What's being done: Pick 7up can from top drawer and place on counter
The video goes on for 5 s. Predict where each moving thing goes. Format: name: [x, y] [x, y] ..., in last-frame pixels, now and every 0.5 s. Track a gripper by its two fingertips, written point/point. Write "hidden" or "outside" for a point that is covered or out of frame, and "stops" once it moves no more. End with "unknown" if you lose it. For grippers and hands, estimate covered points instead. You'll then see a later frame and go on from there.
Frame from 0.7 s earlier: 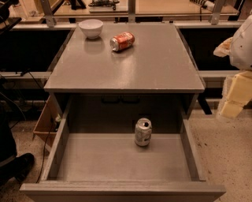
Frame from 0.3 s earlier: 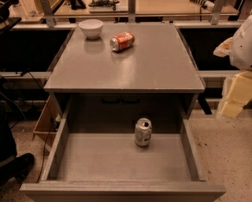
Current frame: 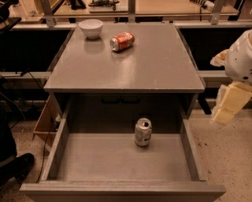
silver 7up can: [143, 132] [143, 132] [143, 132] [143, 132] [143, 132] [143, 132] [143, 132] [144, 131] [145, 129] [149, 124] [161, 112]
white robot gripper with yellow fingers: [215, 124]/[211, 62] [196, 139]/[197, 85] [182, 147]/[185, 98] [171, 152]/[174, 105] [163, 152]/[167, 109] [157, 150]/[163, 110] [150, 151]/[157, 113] [143, 148]/[151, 115] [138, 137]/[145, 115] [138, 125]/[145, 110] [149, 112]/[156, 97]

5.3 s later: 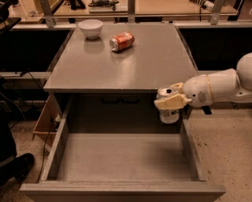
silver 7up can: [168, 105] [172, 97] [174, 82] [173, 74] [170, 71] [176, 65] [182, 60] [185, 57] [181, 59] [178, 62] [175, 65]
white robot gripper with yellow fingers: [156, 103]/[163, 89] [159, 96]/[167, 80] [161, 82]/[168, 65] [160, 73]/[166, 58] [157, 69]/[164, 56] [163, 63]/[171, 50] [170, 57]/[177, 45] [173, 53]/[181, 42] [171, 54]/[180, 44] [168, 57]/[177, 47] [163, 61]/[173, 51]

